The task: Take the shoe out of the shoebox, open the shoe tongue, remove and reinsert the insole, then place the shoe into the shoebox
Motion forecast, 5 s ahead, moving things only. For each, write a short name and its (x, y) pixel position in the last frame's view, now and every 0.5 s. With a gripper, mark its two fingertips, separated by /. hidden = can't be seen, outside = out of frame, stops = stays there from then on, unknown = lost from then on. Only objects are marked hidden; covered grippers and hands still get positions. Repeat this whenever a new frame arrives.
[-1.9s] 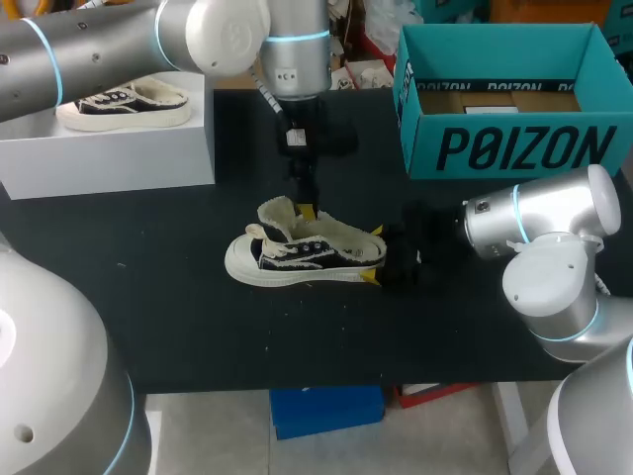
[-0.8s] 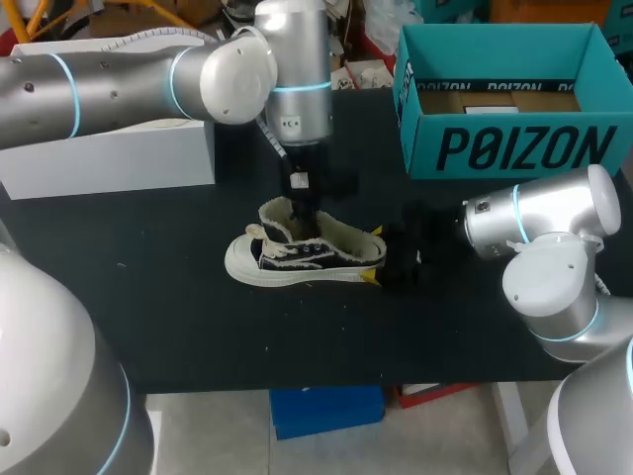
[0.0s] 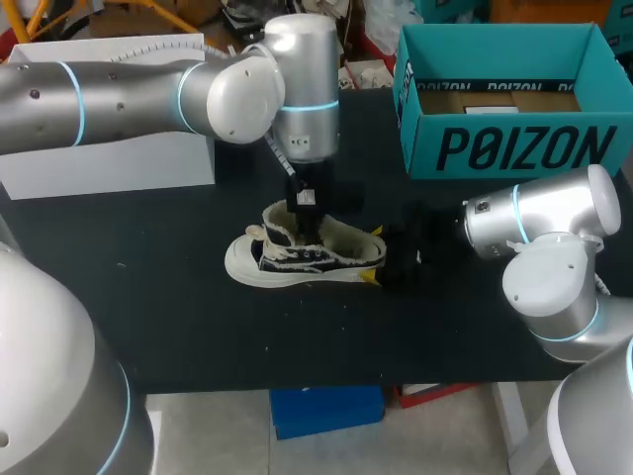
robot's left gripper: (317, 273)/(317, 273) (316, 271)/(315, 275) (316, 264)/(313, 275) (310, 260)/(309, 273) (305, 250)/(304, 264) (303, 241)/(303, 257) (303, 257)/(303, 258) (306, 269)/(306, 269) (306, 265)/(306, 265) (304, 257)/(304, 257) (301, 252)/(301, 252)

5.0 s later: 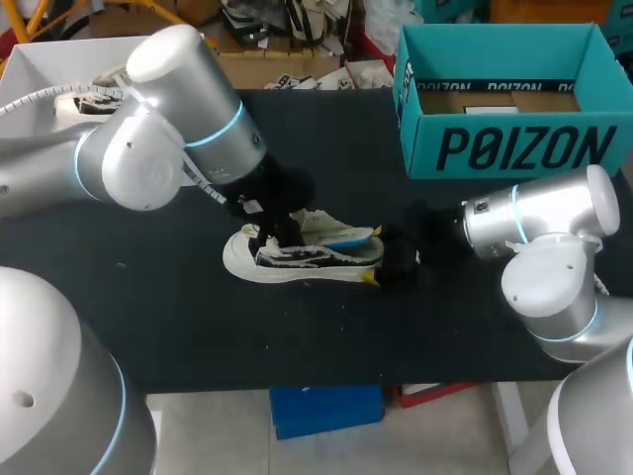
blue and white insole: (307, 246) (308, 250) (310, 252) (312, 252) (313, 251) (317, 247) (328, 236) (346, 217) (349, 215) (343, 219) (329, 212)
robot's left gripper: (301, 252)/(301, 252) (308, 256)/(308, 256) (342, 248)/(334, 270) (348, 247)/(341, 269) (362, 243)/(355, 264) (363, 254)/(362, 258) (365, 235)/(363, 239) (376, 207)/(375, 211) (374, 194)/(373, 199) (370, 197)/(369, 201) (345, 172)/(344, 175)

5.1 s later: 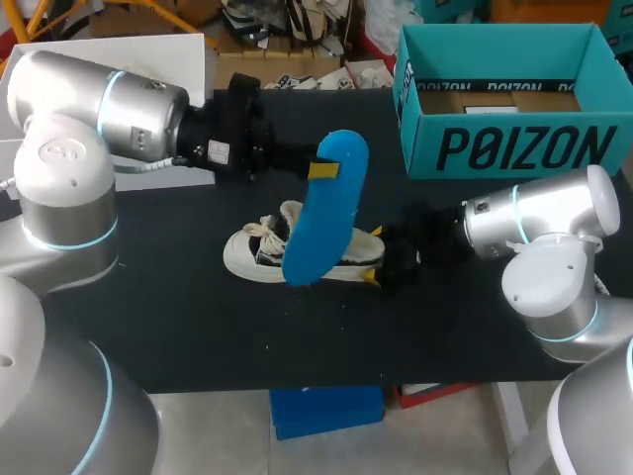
blue and white insole: (325, 210) (330, 199) (343, 176) stops
robot's left gripper: (339, 167)/(339, 169) (332, 148)/(331, 150) (337, 120)/(336, 122) stops
robot's right gripper: (360, 275)/(366, 245) (360, 275)/(366, 245) (360, 275)/(366, 245) (360, 275)/(366, 245) (360, 276)/(366, 244) (378, 259)/(381, 221) (386, 240)/(381, 202) (377, 227)/(369, 188) (368, 222)/(358, 184) (358, 221)/(349, 184) (351, 223)/(345, 182)

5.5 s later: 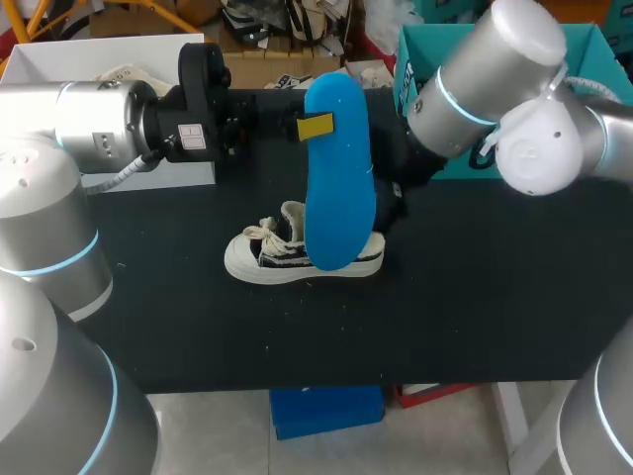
robot's right gripper: (362, 231)/(357, 189) (365, 243)/(362, 200) (372, 259)/(368, 216) (374, 270)/(372, 228) (381, 267)/(378, 227) (380, 233)/(371, 194) (354, 225)/(342, 189) (330, 231)/(319, 196) (323, 247)/(314, 215) (318, 245)/(314, 224) (316, 234)/(316, 234)

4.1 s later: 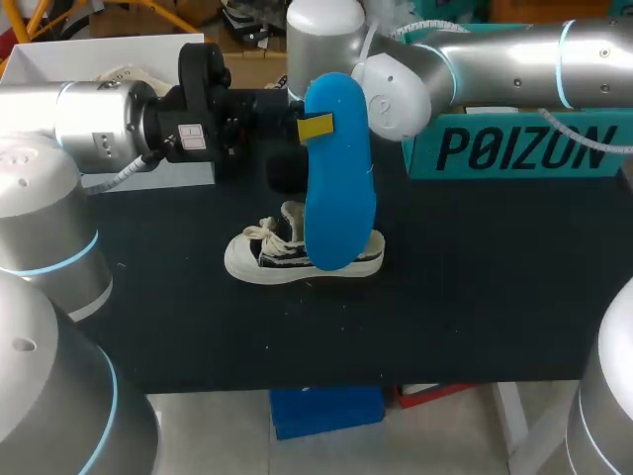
black and white sneaker: (304, 249) (304, 249) (306, 245) (321, 221) (327, 202) (328, 200) (330, 207) (331, 215) (332, 222) stops
robot's right gripper: (321, 248)/(313, 216) (318, 242)/(314, 227) (316, 234)/(316, 234) (332, 210)/(332, 210) (345, 186)/(346, 185) (345, 191)/(346, 191) (350, 207)/(351, 207) (348, 227)/(349, 227) (333, 217)/(365, 220) (332, 192)/(379, 204) (336, 185)/(377, 203)

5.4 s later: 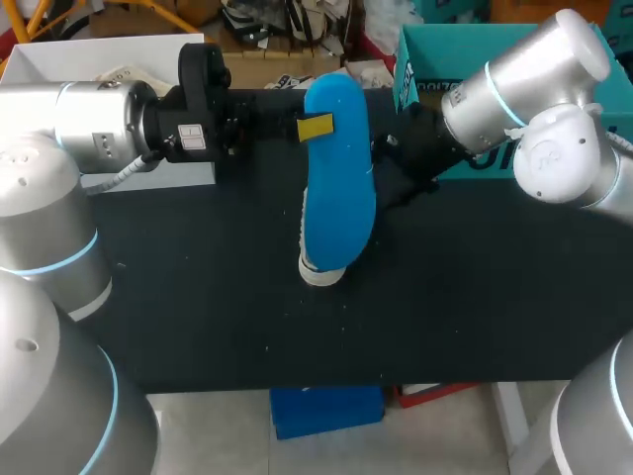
blue and white insole: (339, 173) (339, 173) (339, 173) (340, 172) (346, 170) (346, 192) (329, 219) (313, 246) (299, 268) (305, 248) (319, 211)
robot's left gripper: (332, 118)/(332, 120) (332, 118)/(332, 120) (332, 118)/(332, 120) (332, 118)/(332, 120) (343, 126)/(342, 130) (347, 167)/(346, 173) (345, 173)/(344, 179) (330, 249)/(328, 253) (290, 318)/(289, 321) (305, 301)/(304, 302) (315, 256)/(315, 258)
robot's right gripper: (340, 183)/(375, 205) (342, 163)/(370, 191) (345, 160)/(363, 194) (354, 149)/(364, 182) stops

